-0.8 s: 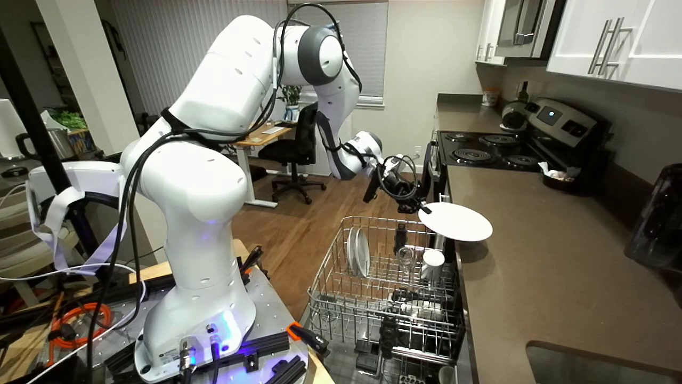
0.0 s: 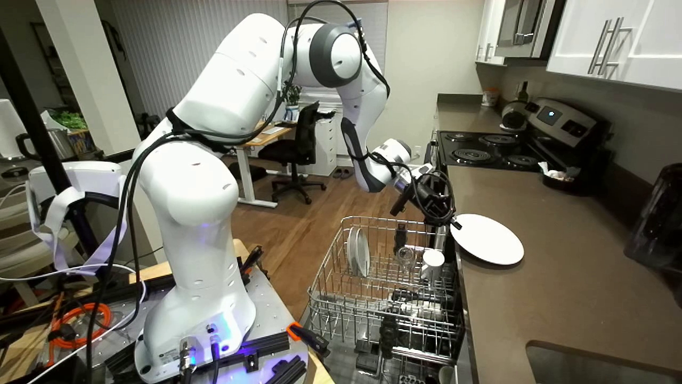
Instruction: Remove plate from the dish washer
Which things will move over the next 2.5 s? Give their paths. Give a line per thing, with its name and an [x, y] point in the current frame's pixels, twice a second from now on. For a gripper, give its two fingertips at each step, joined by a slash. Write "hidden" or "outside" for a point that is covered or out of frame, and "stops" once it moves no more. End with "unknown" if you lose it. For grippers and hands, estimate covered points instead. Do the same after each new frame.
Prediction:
gripper: [461, 228]/[459, 230] [469, 230]/[468, 232] [476, 230]/[472, 232] [475, 228]/[468, 234] [471, 224]/[462, 232] [447, 214]/[434, 222]

